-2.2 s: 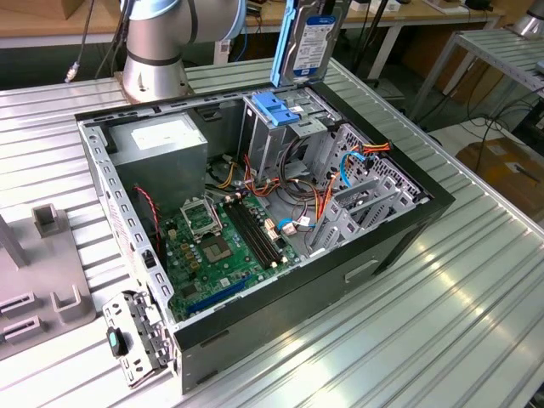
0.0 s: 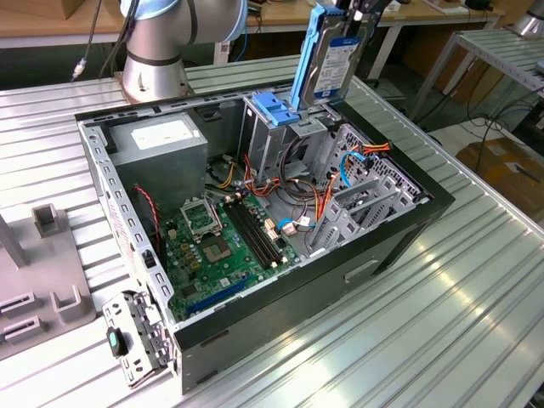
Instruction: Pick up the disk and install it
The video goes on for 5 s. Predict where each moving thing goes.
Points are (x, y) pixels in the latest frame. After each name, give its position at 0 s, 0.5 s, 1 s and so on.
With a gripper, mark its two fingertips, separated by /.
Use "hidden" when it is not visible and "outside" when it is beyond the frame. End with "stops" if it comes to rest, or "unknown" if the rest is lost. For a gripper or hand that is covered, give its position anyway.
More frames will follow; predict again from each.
hard disk in blue caddy: (332, 58) (337, 64) (342, 71) (348, 77) (353, 83) (357, 85) (359, 82) (367, 87) (378, 98) (389, 109) (398, 117)
gripper: (338, 25)/(349, 34) (345, 32)/(356, 41) (351, 38)/(363, 48) (361, 46)/(373, 56) (367, 52)/(380, 62) (370, 48)/(382, 58) (371, 45)/(384, 55) (379, 51)/(392, 62) (394, 63)/(408, 74) (406, 72)/(421, 84) (415, 79)/(430, 92)

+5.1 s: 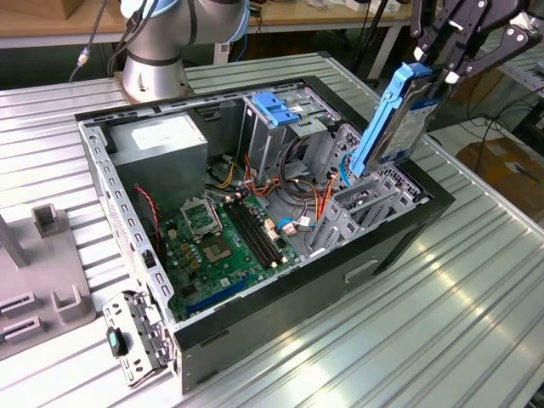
hard disk in blue caddy: (400, 119) (405, 124) (410, 129) (411, 130) (409, 132) (406, 137) (401, 141) (397, 144) (392, 148) (387, 151) (384, 153)
gripper: (416, 81)/(432, 93) (425, 88)/(441, 100) (430, 92)/(446, 105) (430, 92)/(447, 105) (432, 94)/(449, 107) (426, 100)/(443, 113) (419, 106)/(435, 120) (411, 111)/(426, 124) (407, 112)/(422, 125) (405, 115)/(420, 128) (401, 117)/(416, 130)

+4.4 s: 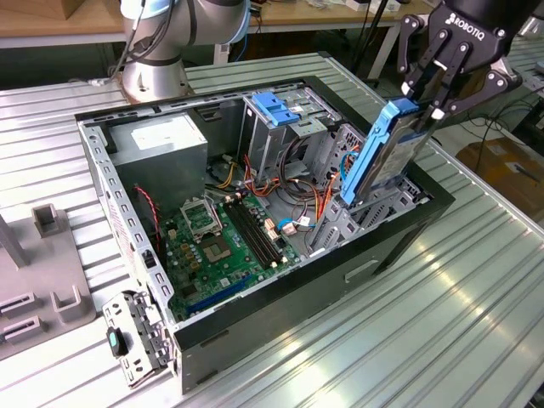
hard disk in blue caddy: (388, 150) (385, 152) (382, 154) (380, 157) (378, 160) (376, 163) (375, 165) (374, 165) stops
gripper: (406, 114)/(421, 127) (402, 117)/(417, 130) (400, 116)/(415, 129) (398, 120)/(413, 133) (396, 125)/(410, 137) (394, 128)/(408, 141) (394, 128)/(408, 141) (394, 129)/(408, 141) (393, 130)/(407, 143) (392, 130)/(406, 143) (390, 134)/(404, 147)

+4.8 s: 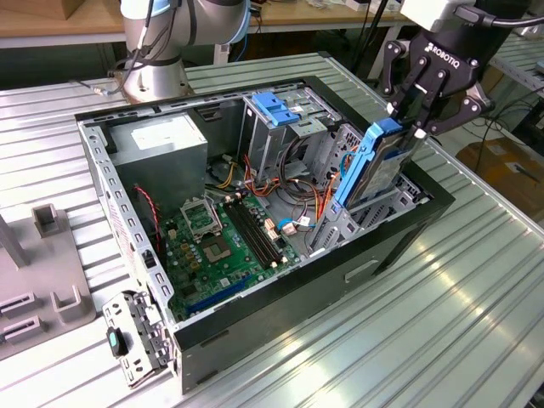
hard disk in blue caddy: (372, 167) (371, 169) (370, 171) (369, 172) (369, 174) (367, 177) (364, 183) (361, 188) (358, 191) (358, 192) (351, 210)
gripper: (392, 132)/(405, 145) (389, 136)/(403, 149) (389, 137)/(403, 149) (389, 137)/(402, 149) (388, 138)/(402, 150) (385, 143)/(398, 156) (382, 149)/(395, 162) (378, 155)/(391, 167) (375, 160)/(388, 172) stops

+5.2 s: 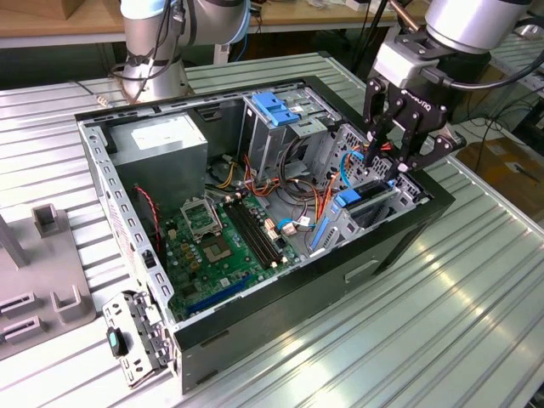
gripper: (372, 156)/(391, 175) (370, 160)/(389, 179) (364, 169)/(382, 188) (363, 170)/(381, 188) (363, 170)/(381, 188) (364, 168)/(383, 186) (367, 162)/(386, 181) (369, 160)/(388, 179) stops

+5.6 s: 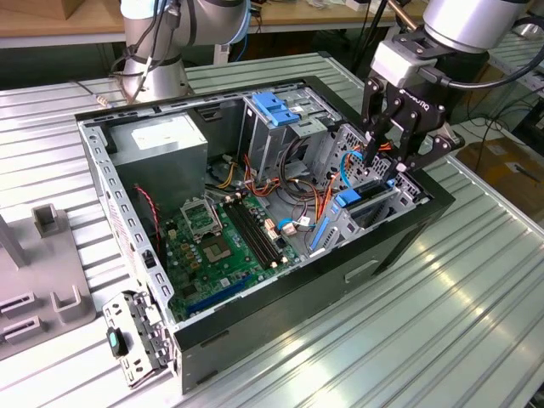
gripper: (371, 156)/(390, 175) (371, 156)/(390, 175) (371, 156)/(390, 175) (372, 154)/(391, 173) (373, 153)/(392, 172) (372, 150)/(391, 168) (373, 146)/(391, 164) (374, 142)/(392, 160) stops

